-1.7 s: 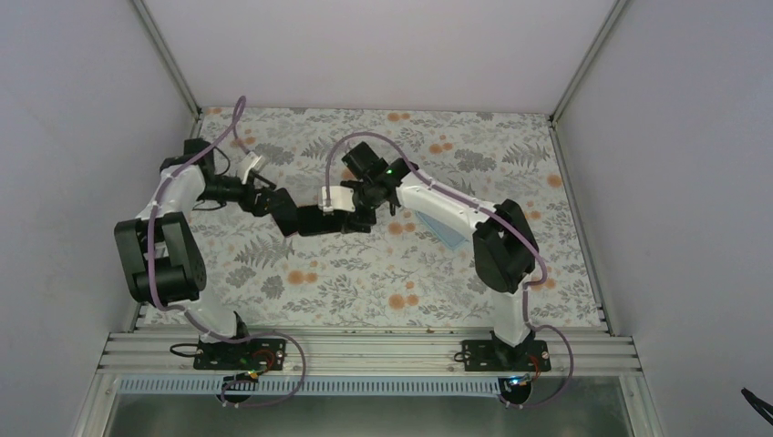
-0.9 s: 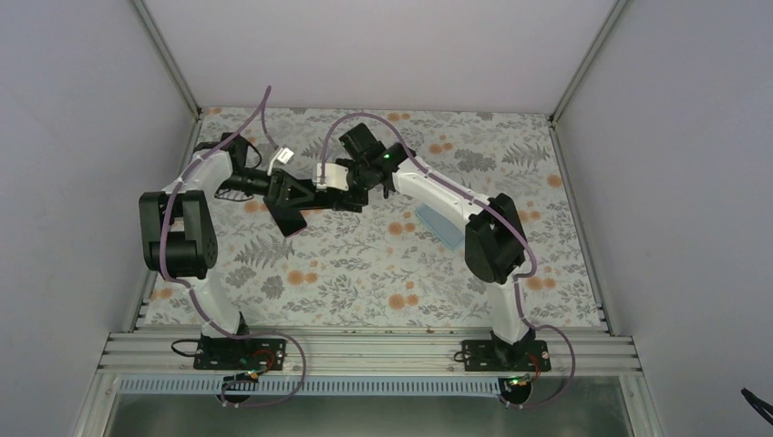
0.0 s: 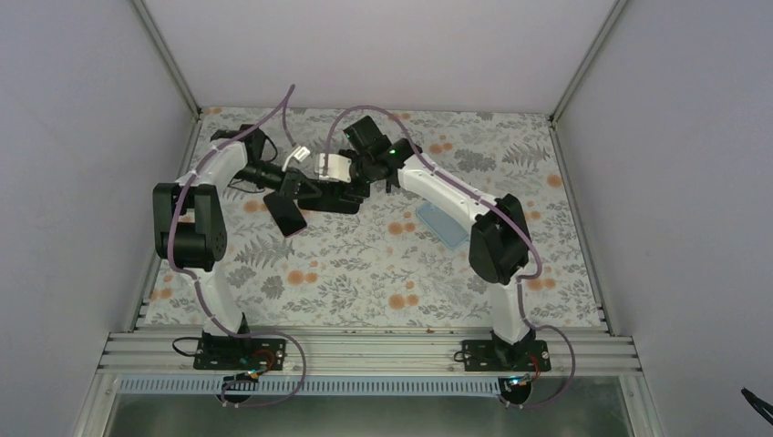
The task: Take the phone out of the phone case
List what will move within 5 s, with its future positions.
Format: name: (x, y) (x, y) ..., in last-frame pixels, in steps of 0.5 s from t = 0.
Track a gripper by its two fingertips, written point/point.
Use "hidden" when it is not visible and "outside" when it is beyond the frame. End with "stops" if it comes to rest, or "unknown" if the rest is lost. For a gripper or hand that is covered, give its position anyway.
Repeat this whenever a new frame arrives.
black phone: (329, 199) (339, 192) (349, 185) (356, 181) stops
black phone case: (329, 199) (339, 192) (349, 185) (356, 181) stops
robot's left gripper: (320, 192)/(320, 193) (328, 170)/(329, 173) (342, 180)/(342, 183) (347, 173)/(347, 176) stops
robot's right gripper: (338, 196)/(339, 168) (405, 168)/(414, 136) (399, 176)/(402, 148) (389, 186)/(391, 162) (392, 185)/(394, 162) (394, 182)/(396, 160) (400, 192)/(400, 170) (395, 187)/(396, 166) (395, 187)/(395, 165) (392, 185)/(392, 165) (394, 179)/(394, 159)

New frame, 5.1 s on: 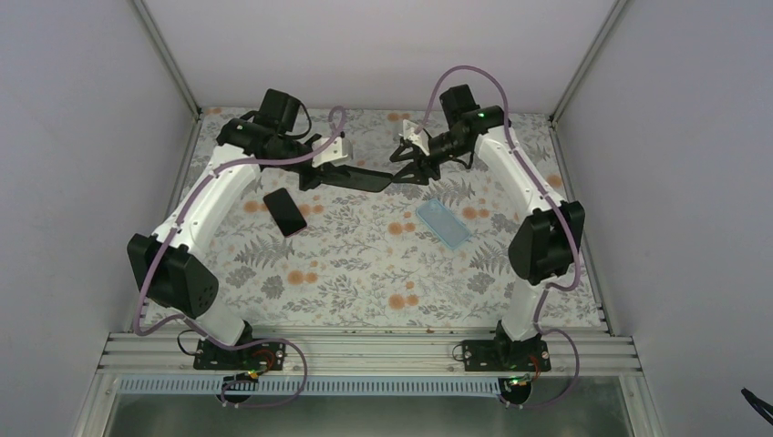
black phone: (356, 179) (359, 184) (363, 198) (368, 217) (368, 214) stops
black phone case: (356, 179) (359, 184) (363, 198) (368, 217) (368, 214) stops
robot's left gripper: (349, 175)/(349, 179) (353, 177)/(353, 181) (362, 208)/(361, 212) stops
robot's right gripper: (394, 179)/(394, 159) (397, 180)/(397, 162) (397, 161)/(398, 144) (404, 196)/(402, 174) (403, 223)/(399, 200) (400, 217)/(398, 197) (401, 221)/(399, 202) (402, 216)/(401, 198) (405, 215)/(403, 191) (405, 221)/(401, 197) (403, 222)/(399, 198)

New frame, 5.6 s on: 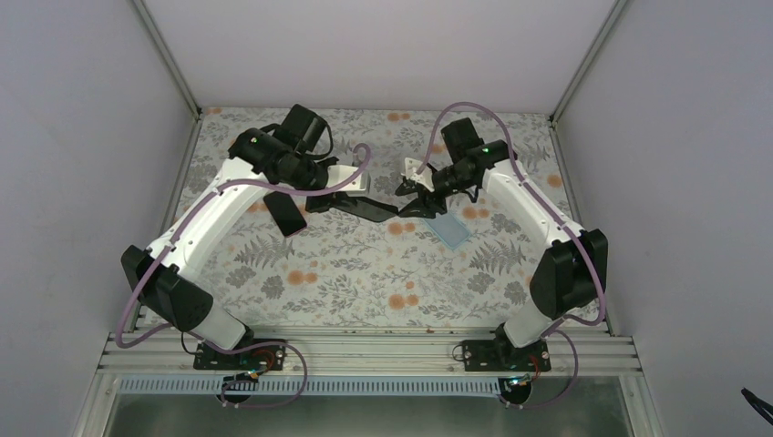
black phone: (364, 208) (363, 200) (352, 208) (344, 200) (379, 130) (376, 92) (374, 67) stops
black phone case: (364, 208) (363, 200) (352, 208) (344, 200) (379, 130) (376, 92) (374, 67) stops
robot's left gripper: (356, 201)/(355, 205) (356, 194)/(355, 199) (348, 202)/(348, 206) (353, 170)/(355, 197) (346, 91)/(370, 138) (361, 76)/(394, 108) (365, 72)/(398, 103) (360, 72)/(392, 102) (363, 77)/(393, 107) stops
robot's right gripper: (400, 214)/(398, 194) (397, 201)/(398, 181) (368, 210)/(366, 191) (357, 202)/(356, 200) (390, 128)/(391, 126) (387, 82)/(388, 81) stops

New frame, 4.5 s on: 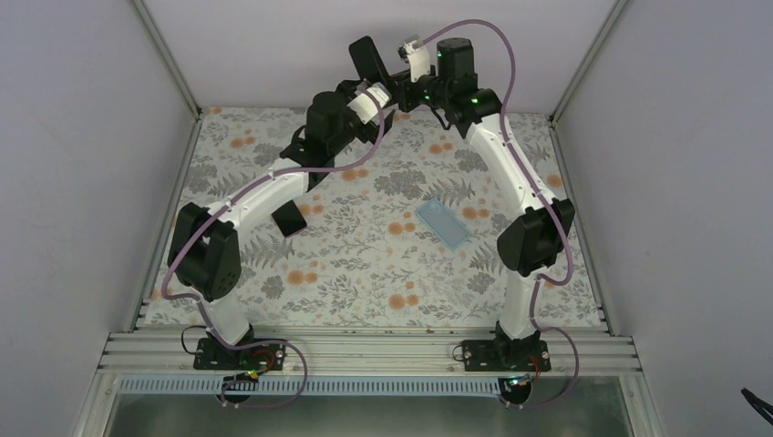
black phone: (372, 66) (371, 66) (371, 66) (367, 54) (362, 51) (363, 53) (375, 47) (384, 54) (364, 113) (344, 175) (349, 211)
black phone case: (372, 66) (371, 66) (371, 66) (367, 54) (362, 51) (363, 53) (375, 47) (384, 54) (430, 129) (479, 206) (496, 237)
robot's left gripper: (364, 82)/(393, 111) (366, 81)/(396, 111) (360, 74)/(391, 104) (351, 68)/(385, 93) (352, 62)/(381, 82) (354, 70)/(373, 81) (350, 65)/(362, 72) (364, 74)/(366, 76) (296, 87)/(298, 90) (283, 173)/(285, 175) (337, 233)/(337, 235)
robot's right gripper: (385, 83)/(386, 82) (384, 83)/(386, 82) (384, 83)/(386, 82) (381, 74)/(383, 73) (372, 69)/(374, 68) (370, 75)/(371, 74) (370, 76)/(372, 76) (376, 81)/(378, 80) (446, 115)/(448, 114) (500, 220)/(502, 219) (510, 254)/(512, 253)

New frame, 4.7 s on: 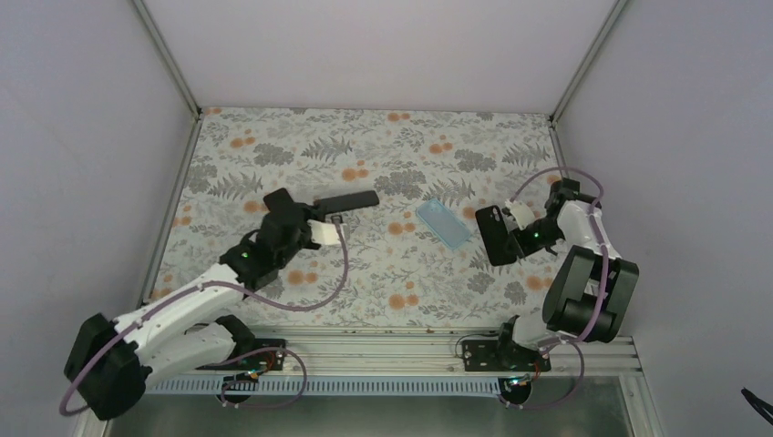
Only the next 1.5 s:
black phone: (345, 202) (351, 219) (357, 236) (361, 247)
robot's left gripper: (323, 204)/(323, 206) (339, 235)/(338, 248) (364, 235)/(357, 272) (366, 151)/(375, 193)
robot's right gripper: (507, 250)/(508, 249) (511, 254)/(517, 252) (511, 248)/(541, 239) (513, 209)/(550, 196)

